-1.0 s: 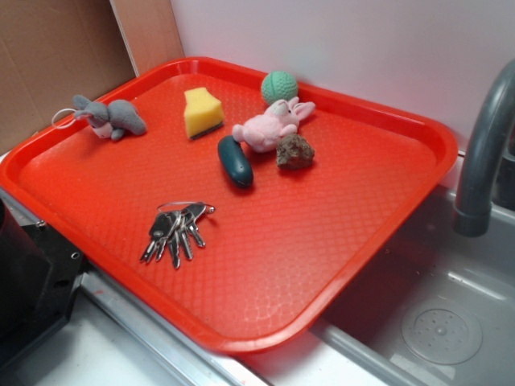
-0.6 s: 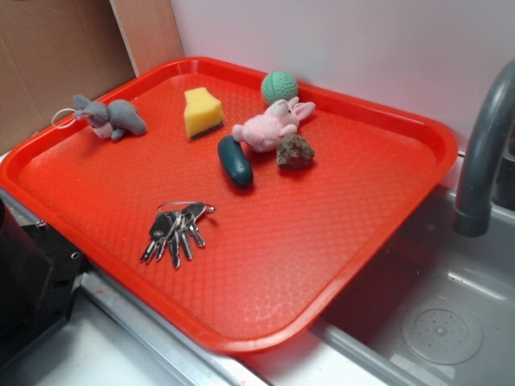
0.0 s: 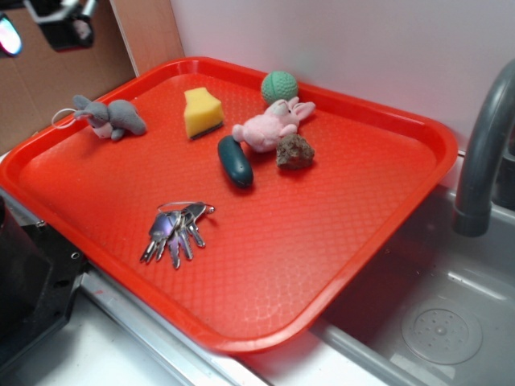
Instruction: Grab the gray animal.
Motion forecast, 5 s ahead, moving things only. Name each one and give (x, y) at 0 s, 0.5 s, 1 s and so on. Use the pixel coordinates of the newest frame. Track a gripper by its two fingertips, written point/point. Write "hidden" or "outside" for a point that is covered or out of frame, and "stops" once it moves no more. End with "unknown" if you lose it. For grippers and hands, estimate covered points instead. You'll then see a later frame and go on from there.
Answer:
gray plush animal: (111, 117) (111, 117) (111, 117) (111, 118) (111, 119) (105, 118) (91, 166) stops
robot's right gripper: (19, 54)/(77, 48) (27, 61)/(87, 51) (50, 77)/(110, 63) (71, 106)/(125, 88) (92, 126)/(137, 113) (100, 94)/(138, 89) (116, 46)/(136, 44) (78, 44)/(105, 40) (60, 123)/(117, 96) (82, 176)/(133, 149) (70, 191)/(115, 171)

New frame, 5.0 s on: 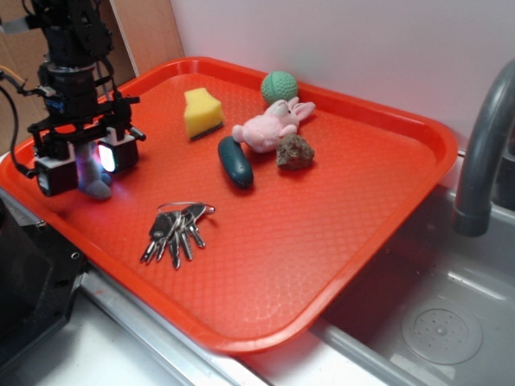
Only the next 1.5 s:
gray plush animal: (90, 170) (102, 139) (111, 56) (113, 24)
robot's right gripper: (70, 191)/(115, 171) (96, 159)/(129, 150) (100, 62)/(133, 63) (117, 17)/(146, 16)

